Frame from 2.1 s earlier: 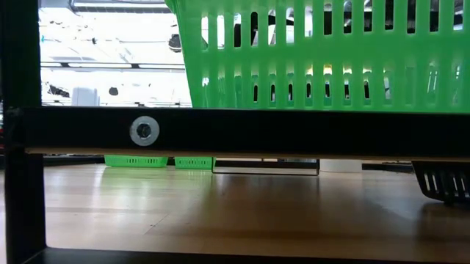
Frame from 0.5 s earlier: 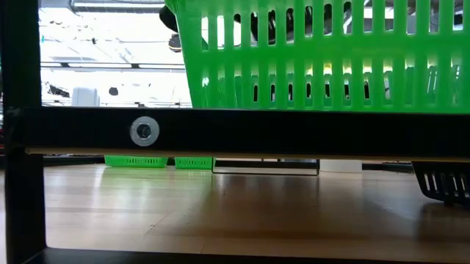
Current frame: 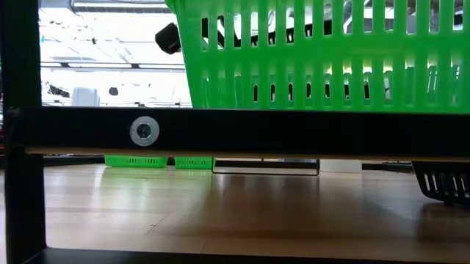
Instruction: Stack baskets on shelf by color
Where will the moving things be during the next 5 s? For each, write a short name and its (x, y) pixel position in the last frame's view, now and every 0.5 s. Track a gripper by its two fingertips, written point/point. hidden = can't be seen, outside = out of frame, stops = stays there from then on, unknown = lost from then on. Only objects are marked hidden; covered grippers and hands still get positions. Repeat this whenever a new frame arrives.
black slotted basket: (461, 170) (461, 170) (461, 170) (461, 170) (461, 170) (462, 169) (463, 169) hidden hidden (385, 13) (323, 7)
robot's left gripper: (239, 59)/(239, 59) (249, 83)/(249, 83) (240, 89)/(244, 87) (237, 92)/(247, 86) (235, 50)/(245, 41) (244, 25)/(260, 3) (243, 22)/outside (244, 21)/outside outside outside (255, 7)/outside
robot's right gripper: outside outside outside outside (440, 34)/(433, 48) outside outside outside outside (395, 48)/(395, 49) (340, 31)/(340, 31)

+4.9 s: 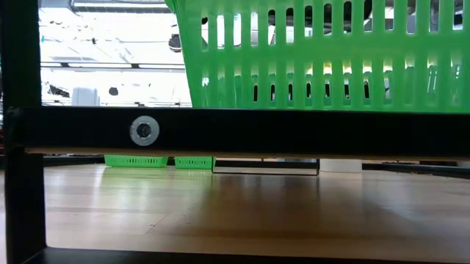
black slotted basket: (323, 7) hidden hidden (301, 15) (297, 37) (298, 62) (302, 81) (307, 98) stops
robot's left gripper: (257, 7)/outside (253, 2)/outside outside (238, 44)/(238, 44) (236, 63)/(236, 63) (234, 75)/(234, 75) (238, 73)/(243, 70) (229, 72)/(248, 59) (221, 14)/outside (221, 7)/outside (223, 8)/outside
robot's right gripper: (349, 32)/(348, 32) (331, 24)/(330, 25) outside outside outside outside outside outside outside outside outside

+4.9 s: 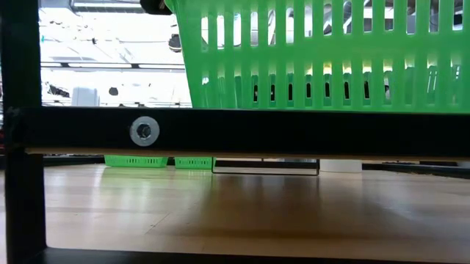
robot's left gripper: (222, 8)/outside (223, 8)/outside outside outside (269, 11)/outside (273, 15)/outside (270, 11)/outside (267, 22)/outside (267, 20)/(274, 10) (250, 38)/(251, 38) (226, 12)/(226, 12)
robot's right gripper: outside outside outside (423, 31)/(423, 31) (374, 37)/(374, 37) (367, 35)/(367, 35) (378, 32)/(377, 32) (356, 34)/(355, 35) (355, 29)/(354, 31) outside outside

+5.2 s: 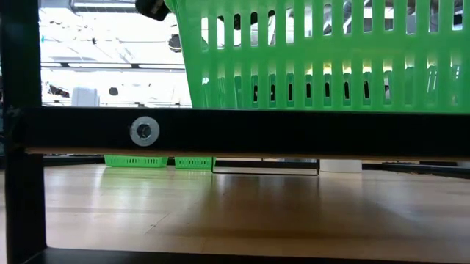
robot's left gripper: (217, 5)/(217, 5) outside (205, 10)/(205, 10) (210, 18)/(210, 17) (221, 37)/(221, 37) (227, 58)/(228, 58) (221, 67)/(223, 66) (225, 60)/(239, 48) (163, 59)/(174, 53) (146, 103)/(150, 104) (148, 139)/(149, 142)
robot's right gripper: outside (367, 70)/(364, 79) (367, 5)/(363, 23) outside outside outside outside outside outside outside/(373, 14) (386, 2)/(382, 20)

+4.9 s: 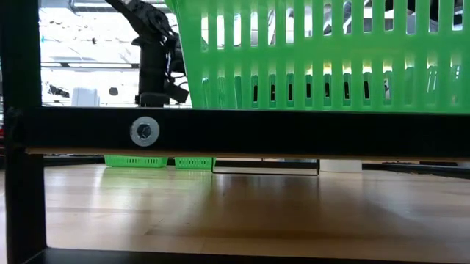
black slotted basket: (307, 98) (307, 98) (307, 98) (307, 98) (307, 98) (307, 98) (300, 100) (297, 101) stops
green slotted basket: (338, 56) (338, 56) (338, 56) (338, 56) (338, 56) (338, 56) (297, 70) (270, 75) (242, 80) (236, 81) (236, 81)
green slotted basket: (136, 153) (136, 153) (134, 134) (145, 55) (203, 12) (253, 11) (270, 18) (254, 25) (237, 32) stops
robot's left gripper: (148, 134)/(149, 136) (137, 150)/(138, 151) (116, 130)/(116, 130) (137, 41)/(137, 41) outside outside outside outside outside outside outside
robot's right gripper: (383, 1)/(380, 19) (390, 8)/(386, 25) (381, 10)/(379, 27) outside/(373, 10) outside/(372, 3) outside/(372, 5) outside outside outside outside outside

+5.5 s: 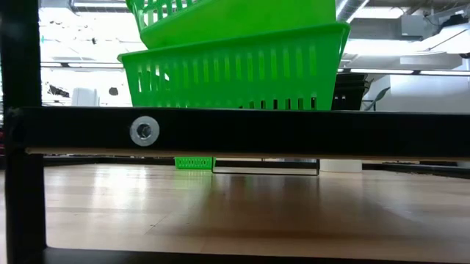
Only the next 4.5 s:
green slotted basket: (236, 81) (229, 79) (229, 79) (239, 78) (288, 72) (337, 66) (356, 63) (350, 58) stops
green slotted basket: (234, 33) (229, 66) (229, 66) (239, 65) (287, 59) (335, 52) (354, 50) (349, 45) stops
robot's left gripper: outside outside (149, 19)/(149, 19) (131, 93)/(131, 92) (181, 87)/(181, 87) (172, 22)/(172, 22) outside (145, 20)/(145, 20) (174, 75)/(175, 75) (184, 105)/(183, 103)
robot's right gripper: outside outside (342, 55)/(346, 59) (353, 34)/(355, 40) (363, 34)/(365, 40) (339, 91)/(344, 92) (287, 113)/(288, 114) (272, 112)/(273, 113) (289, 19)/(290, 21) (339, 1)/(339, 3)

